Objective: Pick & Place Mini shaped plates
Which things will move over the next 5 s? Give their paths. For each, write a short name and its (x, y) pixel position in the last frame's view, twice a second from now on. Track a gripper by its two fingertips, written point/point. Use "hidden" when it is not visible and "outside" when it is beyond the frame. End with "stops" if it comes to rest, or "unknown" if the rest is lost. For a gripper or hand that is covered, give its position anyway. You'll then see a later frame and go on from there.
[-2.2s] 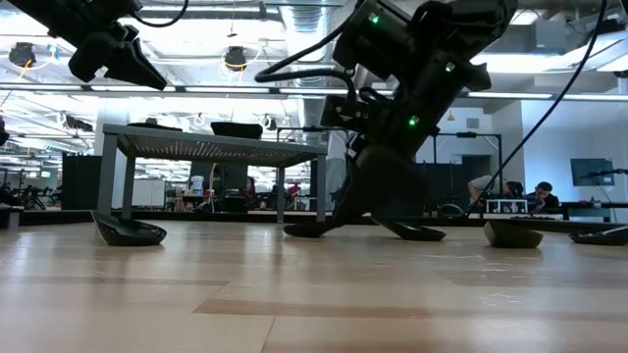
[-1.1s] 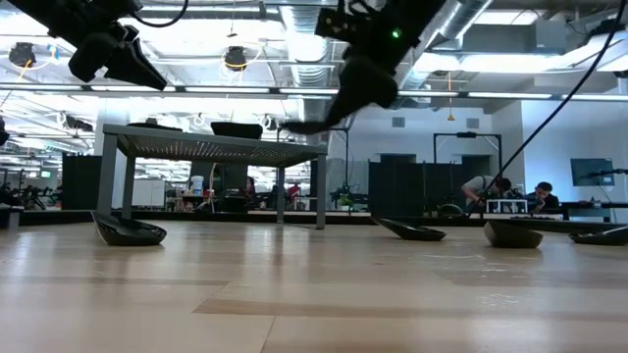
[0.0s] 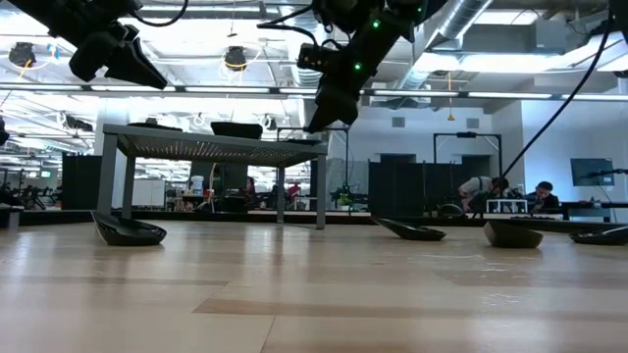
robot's right gripper: (307, 130)/(307, 129) (300, 118)/(301, 115) (294, 68)/(292, 69) (227, 160)/(224, 150) (348, 147)/(341, 140) (363, 202)/(359, 198) (364, 209)/(362, 204) (368, 224)/(366, 221) (397, 223)/(395, 219) (429, 221)/(426, 217) (428, 210)/(423, 205)

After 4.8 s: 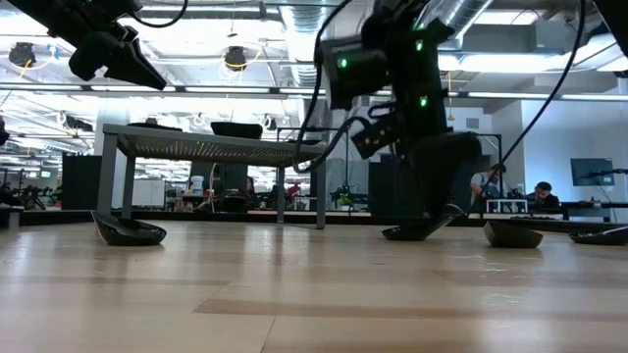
small black shaped plate: (417, 230) (412, 227) (395, 228) (385, 229) (384, 225) (373, 204) (361, 184) (322, 117) (293, 107) (291, 115) (294, 125)
robot's right gripper: (434, 219)/(429, 214) (426, 220)/(420, 216) (421, 236)/(413, 229) (399, 219)/(390, 213) (412, 231)/(400, 224) (404, 231)/(400, 229) (399, 209)/(399, 209) (323, 103)/(323, 103) (299, 109)/(299, 109) (303, 120)/(303, 120) (302, 126)/(302, 126)

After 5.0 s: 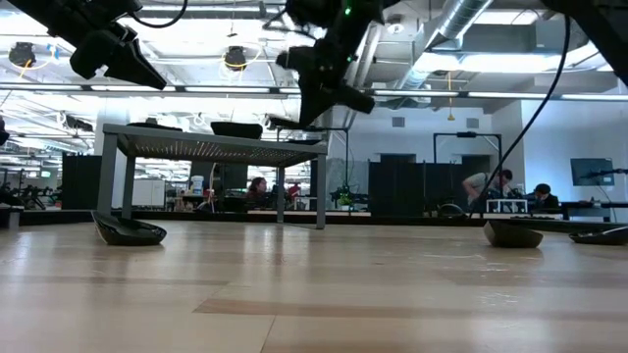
small black shaped plate: (294, 125) (296, 134) (300, 142) stops
robot's left gripper: (164, 87)/(163, 88) (164, 87)/(163, 88) (164, 87)/(163, 88) (164, 86)/(163, 88) (166, 80)/(165, 82) (140, 23)/(137, 21) (95, 160)/(95, 160) (80, 228)/(80, 228) (137, 214)/(137, 214) (175, 202)/(175, 202) (154, 189)/(154, 189)
robot's right gripper: (302, 126)/(302, 126) (308, 135)/(308, 135) (308, 137)/(303, 133) (280, 105)/(274, 100) (243, 109)/(234, 101) (234, 122)/(227, 114) (233, 121)/(228, 115) (238, 123)/(233, 121) (293, 148)/(287, 149) (310, 148)/(301, 149) (307, 149)/(299, 150)

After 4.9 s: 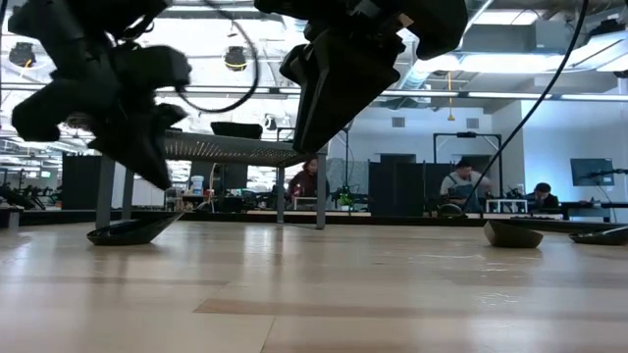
small black shaped plate: (133, 230) (133, 230) (143, 230) (149, 230) (160, 230) (168, 230) (170, 230) (171, 230) (184, 220) (198, 192) (210, 158)
robot's left gripper: (171, 186)/(170, 186) (137, 218)/(137, 218) (170, 202)/(170, 202) (119, 191)/(119, 191) (112, 228)/(112, 228) (180, 210)/(180, 210) (185, 178)/(180, 176) (164, 238)/(153, 238) (161, 239)/(160, 240) (166, 178)/(166, 178) (172, 154)/(171, 154)
robot's right gripper: (307, 149)/(299, 150) (287, 138)/(280, 139) (323, 137)/(313, 137) (340, 138)/(334, 138) (335, 138)/(329, 138) (331, 136)/(326, 136) (320, 133)/(315, 133) (321, 132)/(315, 133) (306, 126)/(302, 127) (261, 93)/(257, 95) (240, 119)/(235, 120)

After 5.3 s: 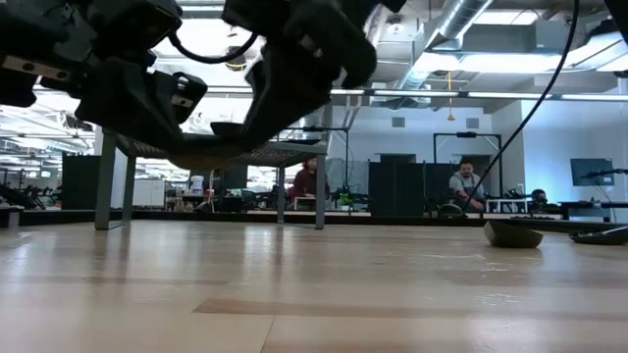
small black shaped plate: (213, 156) (214, 157) (249, 176) (290, 151) (320, 105) (307, 58) (292, 110) (292, 126) (298, 139) stops
robot's left gripper: (179, 148)/(179, 148) (183, 148)/(182, 148) (201, 144)/(190, 145) (224, 75)/(218, 73) (220, 47)/(215, 44) (220, 48)/(215, 44) (220, 48)/(215, 43) (221, 45)/(216, 40) stops
robot's right gripper: (245, 146)/(240, 146) (245, 150)/(244, 150) (271, 166)/(271, 165) (338, 125)/(337, 125) (335, 110)/(335, 110) (324, 62)/(324, 62) (308, 111)/(308, 111) (304, 126)/(304, 126) (307, 128)/(304, 126) (341, 85)/(337, 84) (488, 150)/(482, 150)

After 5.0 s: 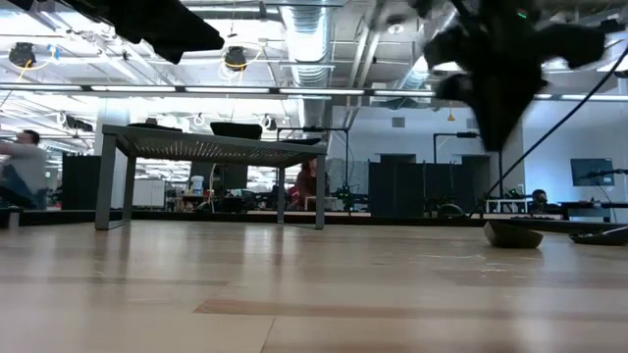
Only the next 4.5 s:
small black shaped plate: (512, 235) (512, 235) (512, 235) (512, 235) (512, 235) (511, 236) (528, 237) (533, 237) (539, 236) (547, 235)
robot's left gripper: (222, 43)/(217, 38) (237, 31)/(234, 25) (234, 21)/(229, 13) (235, 17)/(231, 9) (236, 14)/(231, 7) (238, 9)/(233, 2) stops
robot's right gripper: (488, 150)/(482, 150) (465, 160)/(461, 162) (553, 209)/(544, 208) (484, 192)/(479, 191) (438, 194)/(434, 194) (489, 243)/(484, 242) (616, 225)/(606, 224) (551, 193)/(545, 194) (551, 236)/(542, 233) (556, 262)/(547, 257)

